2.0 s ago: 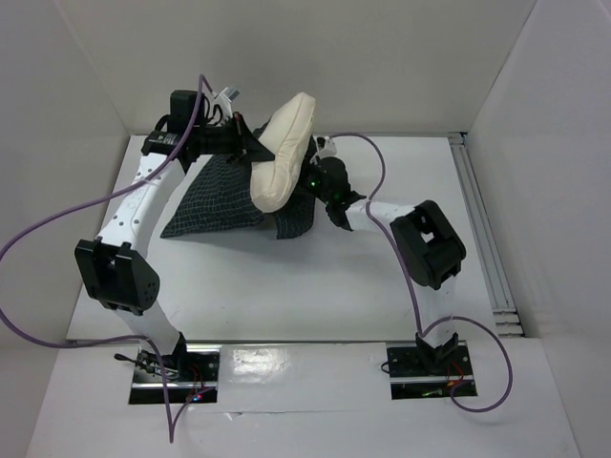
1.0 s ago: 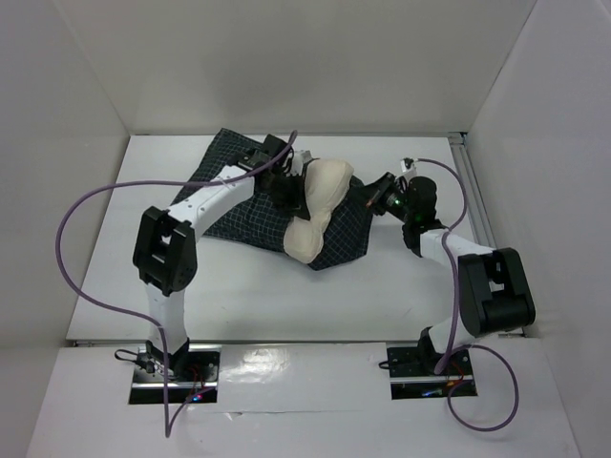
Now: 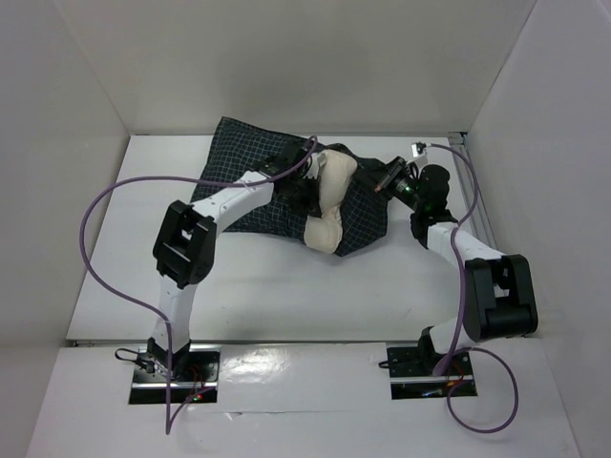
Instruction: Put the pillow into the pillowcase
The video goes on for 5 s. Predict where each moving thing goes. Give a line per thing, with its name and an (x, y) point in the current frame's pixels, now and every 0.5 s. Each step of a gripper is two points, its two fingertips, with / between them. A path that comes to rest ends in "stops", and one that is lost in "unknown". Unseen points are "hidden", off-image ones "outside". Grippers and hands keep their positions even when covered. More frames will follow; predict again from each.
cream pillow: (302, 193) (301, 198) (296, 208) (300, 221) (302, 222) (302, 222) (302, 220) (301, 215) (295, 205) (288, 196) (282, 181)
dark checked pillowcase: (290, 189) (292, 191) (292, 200) (291, 213) (292, 214) (294, 216) (297, 215) (297, 209) (291, 202) (285, 194) (279, 182)
robot's left gripper: (314, 223)/(314, 223) (313, 226)/(313, 226) (306, 236)/(306, 236) (302, 253)/(325, 261) (317, 219)/(344, 226) (347, 221)/(347, 221) (351, 218)/(351, 218) (346, 206)/(350, 206) (318, 246)/(345, 257) (327, 258)/(327, 258) (312, 203)/(312, 203)
robot's right gripper: (356, 171)/(356, 171) (339, 181)/(339, 181) (348, 188)/(348, 188) (361, 215)/(361, 215) (365, 214)/(365, 214) (365, 216)/(365, 216) (361, 209)/(361, 209) (378, 211)/(389, 215) (383, 209)/(410, 221) (375, 227)/(398, 238) (351, 207)/(360, 213)

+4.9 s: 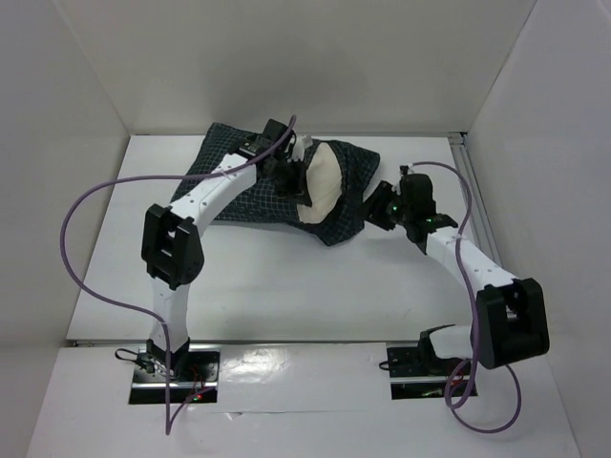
cream pillow: (282, 181) (282, 179) (281, 178) (282, 178) hidden (284, 199) hidden (284, 205) (285, 205) (285, 205) hidden
dark checked pillowcase: (278, 182) (280, 182) (279, 181) (280, 182) (281, 188) (290, 201) (293, 208) (293, 207) (294, 207) (295, 203) (287, 188)
robot's left gripper: (311, 205)/(311, 205) (312, 195)/(312, 195) (312, 192)/(312, 192) (312, 192)/(312, 192) (319, 208)/(319, 208) (323, 220)/(336, 217) (298, 201)/(298, 201) (182, 239)/(202, 216) (187, 250)/(203, 228) (199, 223)/(199, 223) (169, 186)/(169, 186)
robot's right gripper: (353, 211)/(362, 216) (332, 193)/(341, 199) (331, 188)/(341, 197) (334, 195)/(334, 195) (313, 211)/(313, 211) (337, 212)/(337, 212) (330, 218)/(331, 218) (370, 193)/(400, 201) (372, 251)/(400, 262) (370, 257)/(370, 257) (394, 205)/(394, 205)

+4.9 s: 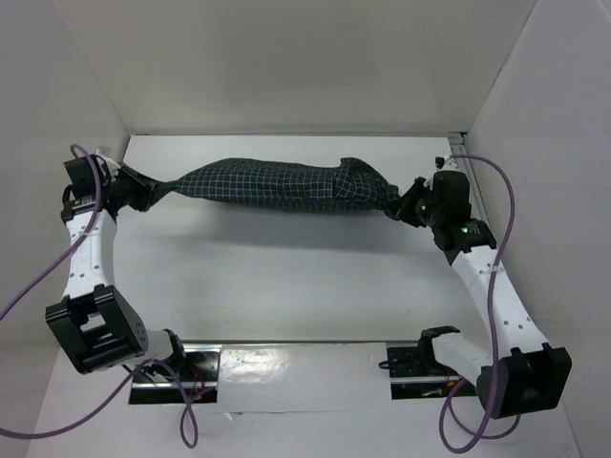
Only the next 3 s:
dark checked pillowcase: (286, 185) (290, 205) (285, 208) (287, 218) (294, 237) stops
robot's left gripper: (170, 186)/(170, 186) (147, 168)/(147, 168) (145, 134)/(145, 134) (138, 142)/(138, 142) (160, 153)/(163, 148) (182, 177)/(196, 165) (203, 237)/(224, 224)
robot's right gripper: (393, 206)/(393, 206) (420, 179)/(420, 179) (410, 148)/(410, 148) (424, 155)/(424, 155) (415, 168)/(418, 170) (401, 173)/(426, 187) (354, 227)/(384, 236)

